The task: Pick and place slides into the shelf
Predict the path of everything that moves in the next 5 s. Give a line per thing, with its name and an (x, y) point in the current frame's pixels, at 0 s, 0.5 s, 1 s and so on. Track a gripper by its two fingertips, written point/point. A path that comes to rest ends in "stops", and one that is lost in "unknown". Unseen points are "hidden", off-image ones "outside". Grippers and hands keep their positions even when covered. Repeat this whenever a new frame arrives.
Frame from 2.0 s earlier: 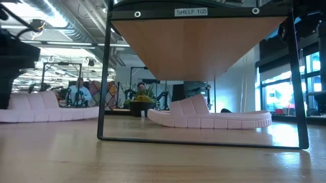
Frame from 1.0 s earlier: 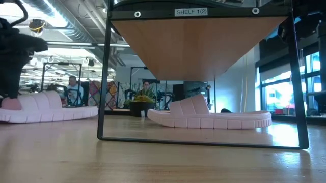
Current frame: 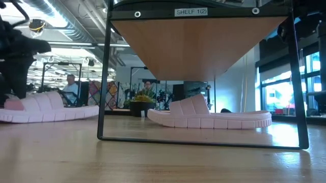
pink slide sandal: (44, 110) (48, 110) (55, 110) (64, 110) (66, 110) (67, 110) (68, 109) (72, 109) (74, 109) (75, 109) (77, 107)
robot's left gripper: (4, 102)/(22, 98) (18, 107)/(36, 103) (23, 105)/(39, 102) (35, 104)/(53, 99) (49, 100)/(65, 94) (53, 101)/(68, 95) (55, 107)/(70, 100) (61, 103)/(75, 96) (61, 102)/(75, 97) (63, 103)/(77, 96) (67, 101)/(75, 97)

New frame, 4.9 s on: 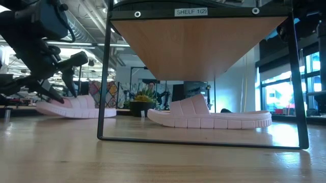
pink slide sandal: (76, 109) (83, 101) (90, 93) (98, 84) (109, 83) (126, 87) (142, 95) (153, 102) (169, 105) (181, 108) (184, 110)
robot's left gripper: (65, 102)/(76, 97) (71, 99)/(72, 99) (85, 86)/(85, 86) (91, 64)/(91, 64) (100, 63)/(100, 63) (113, 69)/(113, 69) (128, 81)/(128, 81) (140, 87)/(140, 87) (156, 89)/(156, 89) (165, 98)/(165, 98) (165, 101)/(165, 99)
robot's right gripper: (257, 12)/(256, 17) (257, 12)/(256, 17) (257, 12)/(256, 17) (257, 12)/(256, 17) (257, 12)/(257, 17) (257, 8)/(256, 14) (256, 2)/(255, 8) (256, 2)/(255, 8) (255, 2)/(254, 8) (251, 5)/(251, 11) (251, 3)/(251, 9)

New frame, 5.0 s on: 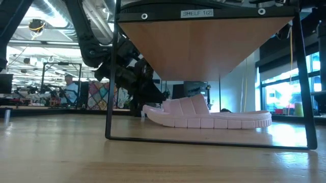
pink slide sandal: (184, 110) (184, 111) (185, 110) (184, 111) (184, 111) (184, 111) (186, 111) (190, 111) (193, 111) (196, 111) (196, 111)
robot's left gripper: (165, 101)/(165, 99) (164, 103)/(166, 97) (163, 102)/(166, 92) (148, 104)/(152, 98) (126, 112)/(130, 112) (134, 107)/(139, 106) (134, 113)/(140, 113) (140, 111)/(146, 109) (142, 117)/(148, 115) (133, 116)/(139, 114) (125, 59)/(130, 53)

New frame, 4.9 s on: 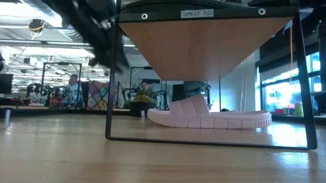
robot's left gripper: (123, 75)/(129, 70) (121, 10)/outside (102, 10)/outside (90, 27)/(86, 15) (90, 42)/(90, 34) (89, 48)/(90, 41) stops
robot's right gripper: (250, 4)/(249, 10) (251, 11)/(251, 15) (261, 18)/(261, 22) (258, 35)/(258, 38) (258, 43)/(259, 46) (253, 52)/(255, 54) (253, 57)/(255, 59) stops

